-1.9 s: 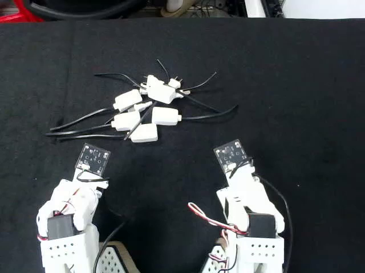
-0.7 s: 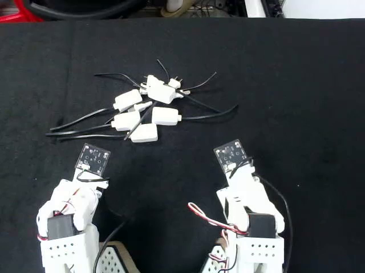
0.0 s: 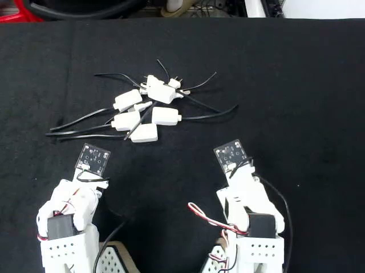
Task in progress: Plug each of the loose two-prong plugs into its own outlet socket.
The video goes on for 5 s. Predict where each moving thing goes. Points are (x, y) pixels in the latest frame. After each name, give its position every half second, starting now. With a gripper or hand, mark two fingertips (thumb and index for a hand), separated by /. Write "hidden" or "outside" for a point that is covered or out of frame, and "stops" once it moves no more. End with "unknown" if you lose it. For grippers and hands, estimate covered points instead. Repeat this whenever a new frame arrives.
left gripper: (91, 191)/(87, 189) (91, 191)/(87, 189) (91, 191)/(87, 189) (91, 191)/(87, 189) (91, 191)/(87, 189) (91, 191)/(87, 189) (91, 191)/(87, 189) (93, 187)/(88, 186) (116, 155)/(103, 144) (122, 138)/(109, 124) (124, 126)/(113, 112)
right gripper: (231, 185)/(236, 183) (231, 185)/(236, 183) (231, 185)/(236, 183) (227, 180)/(232, 177) (217, 147)/(224, 144) (210, 151)/(217, 147) (220, 150)/(227, 147) (222, 150)/(230, 147) stops

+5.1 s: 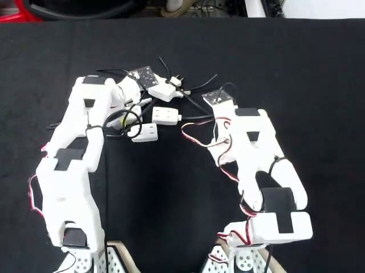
white outlet socket with black cord: (127, 117) (129, 121) (119, 130) hidden hidden hidden (134, 179) stops
left gripper: (124, 124)/(113, 109) (124, 133)/(115, 118) (108, 135)/(104, 128) (111, 185)/(107, 180) (126, 215)/(122, 209) (127, 210)/(122, 205) (123, 198)/(117, 192) (120, 197)/(114, 191) (117, 195)/(112, 190) stops
right gripper: (222, 148)/(230, 145) (226, 146)/(233, 143) (226, 146)/(233, 143) (225, 146)/(233, 143) (219, 135)/(229, 130) (196, 113)/(211, 106) (177, 100)/(192, 93) (173, 97)/(188, 91) (169, 95)/(184, 89) (186, 88)/(193, 77) (187, 86)/(190, 77)
human hand: outside outside outside outside outside outside outside outside outside (243, 270)/(252, 260) (235, 270)/(245, 260)

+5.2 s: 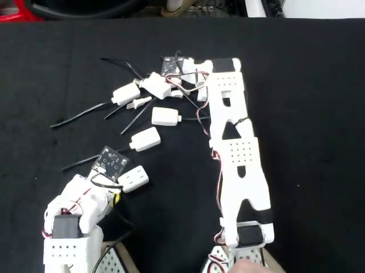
white outlet socket with black cord: (165, 116) (165, 116) (166, 117) (167, 117) (167, 117) (161, 119) (158, 120) stops
white two-prong plug with black cord: (141, 84) (148, 84) (192, 94) hidden hidden hidden hidden hidden (196, 174) (195, 175) (194, 179)
white two-prong plug with black cord: (157, 77) (159, 78) (181, 72) stops
white two-prong plug with black cord: (175, 81) (176, 83) (203, 86) hidden (210, 89) (210, 89) hidden hidden (210, 89) stops
white two-prong plug with black cord: (180, 94) (179, 95) (180, 101) (180, 103) (180, 103) (180, 103) hidden hidden (180, 103) stops
white two-prong plug with black cord: (139, 103) (139, 103) (149, 106) (152, 107) (152, 107) (152, 107) hidden hidden (152, 107) stops
right gripper: (186, 85)/(188, 78) (191, 84)/(193, 78) (221, 91)/(224, 85) (224, 120)/(229, 110) (221, 119)/(230, 111) (227, 116)/(235, 111) (215, 129)/(220, 125) (201, 153)/(204, 146) (206, 165)/(214, 158) (210, 161)/(223, 156) (212, 158)/(226, 156)

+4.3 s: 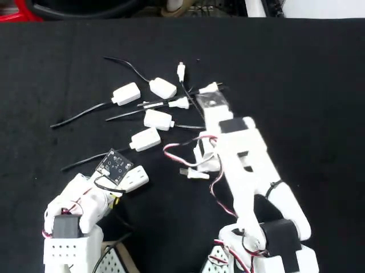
white two-prong plug with black cord: (196, 174) (195, 177) (194, 181) (193, 185) (194, 189) (194, 193) (199, 190) (208, 184) (217, 177) (218, 179) (218, 180)
right gripper: (209, 162)/(222, 156) (211, 159)/(225, 156) (213, 156)/(227, 155) (213, 154)/(227, 155) (204, 161)/(218, 159) (196, 168)/(209, 162) (195, 170)/(207, 163) (200, 170)/(210, 162) (205, 169)/(213, 162) (208, 172)/(214, 166) (208, 176)/(214, 169)

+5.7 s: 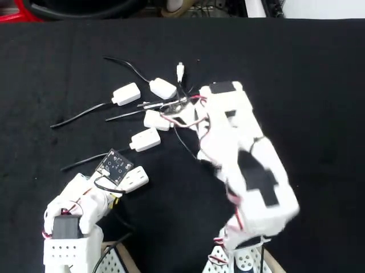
white outlet socket with black cord: (133, 179) (132, 177) (131, 178) (131, 178) (131, 179) (131, 179) (131, 179) (131, 180) (127, 189) (127, 189) (129, 187)
white two-prong plug with black cord: hidden hidden hidden hidden (146, 165) (145, 169) (145, 169) (146, 168) (136, 181) stops
left gripper: (117, 199)/(111, 193) (121, 140)/(91, 149) (113, 157)/(91, 162) (105, 174)/(90, 175) (97, 191)/(90, 188) (97, 192)/(90, 188) (101, 195)/(94, 191) (104, 198)/(98, 193) (103, 199)/(97, 195) (109, 200)/(103, 195) (124, 202)/(112, 191)
right gripper: (209, 167)/(214, 162) (164, 165)/(169, 159) (155, 163)/(161, 158) (146, 162)/(152, 156) (137, 160)/(144, 154) (137, 169)/(144, 161) (138, 169)/(145, 161) (138, 168)/(146, 160) (130, 183)/(138, 175) (130, 183)/(138, 174) (158, 177)/(166, 162)

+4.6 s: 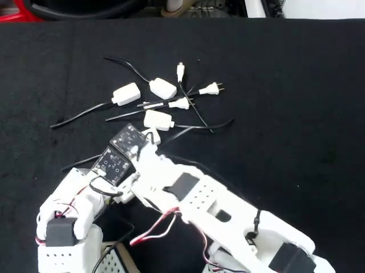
white outlet socket with black cord: (127, 189) (130, 187) (130, 183) hidden hidden (86, 142) hidden hidden hidden hidden hidden
white two-prong plug with black cord: (134, 181) (137, 179) hidden hidden hidden (93, 130) hidden hidden hidden hidden hidden
left gripper: (111, 200)/(105, 195) (128, 203)/(113, 190) (143, 198)/(125, 181) (124, 177)/(111, 165) (106, 157)/(97, 148) (103, 145)/(85, 136) (119, 149)/(90, 135) (130, 153)/(106, 138) (140, 157)/(124, 141) (148, 157)/(136, 141) (152, 153)/(139, 138)
right gripper: (130, 183)/(139, 173) (165, 175)/(173, 159) (220, 142)/(236, 135) (226, 143)/(242, 137) (232, 143)/(249, 139) (232, 150)/(248, 146) (234, 152)/(250, 149) (234, 154)/(251, 151) (234, 156)/(250, 153) stops

